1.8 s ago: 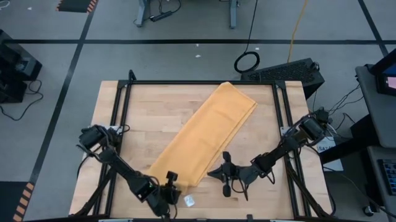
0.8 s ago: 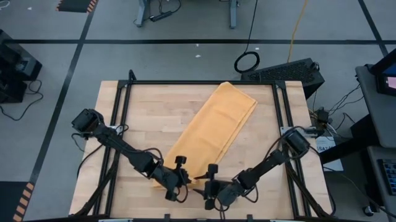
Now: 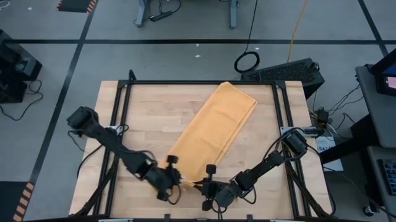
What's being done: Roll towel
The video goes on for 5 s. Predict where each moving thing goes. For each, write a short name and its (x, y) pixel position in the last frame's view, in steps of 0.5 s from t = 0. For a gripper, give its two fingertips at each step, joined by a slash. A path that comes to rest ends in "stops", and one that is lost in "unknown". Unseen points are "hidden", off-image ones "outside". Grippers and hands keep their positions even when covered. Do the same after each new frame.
yellow towel: (205, 139) (205, 139) (205, 139) (207, 139) (212, 142) (218, 146) (218, 150) (220, 151) (222, 149) stops
robot's left gripper: (183, 179)/(182, 182) (160, 185)/(158, 194) (157, 185)/(154, 190) (162, 182)/(160, 185) (168, 186)/(168, 186) (182, 199)/(182, 199) (182, 197)/(182, 198) (184, 196)/(184, 196) (188, 191)/(188, 192) (192, 191)/(191, 192) (193, 186)/(192, 192)
robot's right gripper: (191, 184)/(191, 183) (194, 181)/(194, 181) (196, 178)/(196, 178) (196, 179)/(196, 179) (212, 186)/(212, 186) (233, 201)/(233, 201) (231, 207)/(231, 207) (232, 210)/(232, 210) (233, 207)/(234, 204) (243, 209)/(244, 204) (232, 212)/(232, 206)

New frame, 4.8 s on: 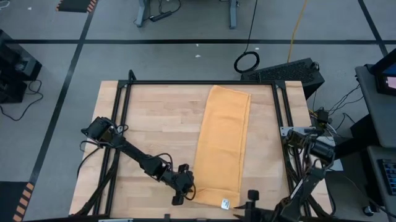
yellow towel: (223, 149) (222, 149) (222, 149) (222, 149) (221, 148) (220, 147) (217, 148) (215, 148) (214, 145) (212, 151) (211, 151)
robot's left gripper: (193, 189)/(193, 192) (191, 185)/(188, 195) (192, 198)/(189, 207) (194, 195)/(191, 203) (193, 195)/(193, 195) (194, 194)/(194, 194) (191, 199)/(191, 199) (188, 188)/(188, 188) (181, 193)/(181, 194) (177, 200)/(177, 200) (175, 196)/(175, 196)
robot's right gripper: (234, 214)/(235, 208) (231, 213)/(233, 203) (232, 210)/(233, 204) (233, 208)/(233, 207) (234, 207)/(234, 205) (231, 210)/(233, 200) (236, 201)/(236, 200) (235, 196)/(235, 196) (231, 198)/(231, 198) (229, 207)/(229, 207) (227, 206)/(227, 206)

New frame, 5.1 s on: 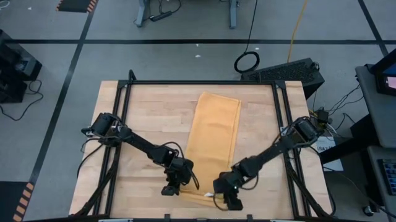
robot's left gripper: (175, 195)/(175, 195) (178, 189)/(178, 190) (175, 186)/(175, 186) (178, 185)/(178, 185) (178, 184)/(178, 184) (179, 184)/(179, 184) (178, 181)/(178, 184) (181, 174)/(179, 180) (179, 184)/(179, 185) (178, 176)/(178, 176) (173, 178)/(173, 180)
robot's right gripper: (227, 204)/(227, 204) (228, 204)/(228, 203) (226, 198)/(225, 197) (224, 207)/(222, 200) (211, 199)/(211, 199) (212, 191)/(212, 191) stops

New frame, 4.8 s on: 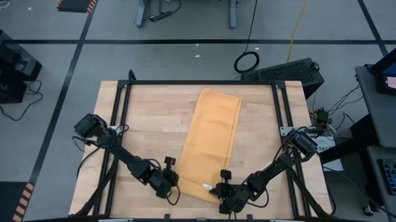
robot's left gripper: (177, 178)/(177, 178) (173, 186)/(169, 194) (177, 181)/(172, 192) (177, 182)/(174, 190) (178, 183)/(178, 184) (178, 182)/(178, 183) (177, 183)/(177, 183) (177, 190)/(176, 191) (171, 181)/(168, 190) (179, 187)/(175, 199) (184, 184)/(181, 195)
robot's right gripper: (212, 191)/(212, 191) (213, 192)/(213, 192) (212, 193)/(212, 193) (212, 193)/(212, 193) (218, 195)/(218, 191) (220, 211)/(219, 200) (214, 201)/(214, 191) (213, 199)/(213, 198) stops

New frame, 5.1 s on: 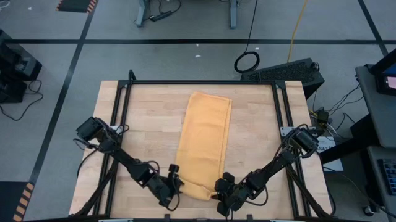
yellow towel: (203, 147) (204, 145) (204, 142) (205, 141) (205, 140) (205, 139) (205, 139) (204, 139) (205, 140) (207, 141) (209, 138)
robot's left gripper: (184, 185)/(182, 193) (179, 187)/(179, 187) (178, 182)/(179, 182) (180, 179)/(180, 179) (180, 179)/(180, 180) (179, 179)/(179, 182) (179, 179)/(176, 191) (181, 174)/(178, 186) (181, 176)/(179, 181) (181, 176)/(181, 177) (183, 171)/(183, 171)
robot's right gripper: (212, 197)/(212, 196) (216, 198)/(216, 193) (215, 206)/(214, 196) (208, 196)/(208, 187) (208, 186)/(209, 178) (209, 183)/(209, 181) (209, 182)/(209, 182) (209, 185)/(209, 185) (208, 188)/(208, 187) (214, 193)/(214, 185) (212, 196)/(212, 187)

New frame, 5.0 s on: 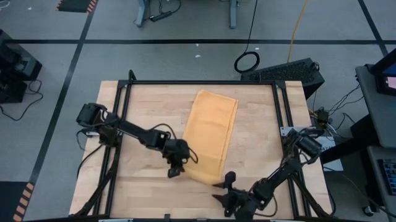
yellow towel: (209, 138) (209, 138) (208, 138) (207, 138) (206, 139) (207, 140) (207, 143) (206, 146) (206, 144) (206, 143) (205, 139)
robot's left gripper: (183, 171)/(183, 171) (182, 170)/(182, 171) (180, 165)/(180, 171) (182, 167)/(180, 177) (180, 171)/(177, 180) (179, 167)/(177, 175) (178, 177)/(178, 177) (181, 178)/(181, 178) (180, 173)/(180, 173) (180, 171)/(180, 171) (179, 169)/(179, 170)
robot's right gripper: (212, 196)/(212, 187) (207, 184)/(210, 174) (208, 182)/(209, 177) (208, 182)/(209, 180) (208, 184)/(209, 182) (208, 184)/(209, 182) (210, 191)/(210, 186) (218, 201)/(217, 191) (213, 193)/(215, 184) (207, 187)/(208, 178) (205, 174)/(207, 171)

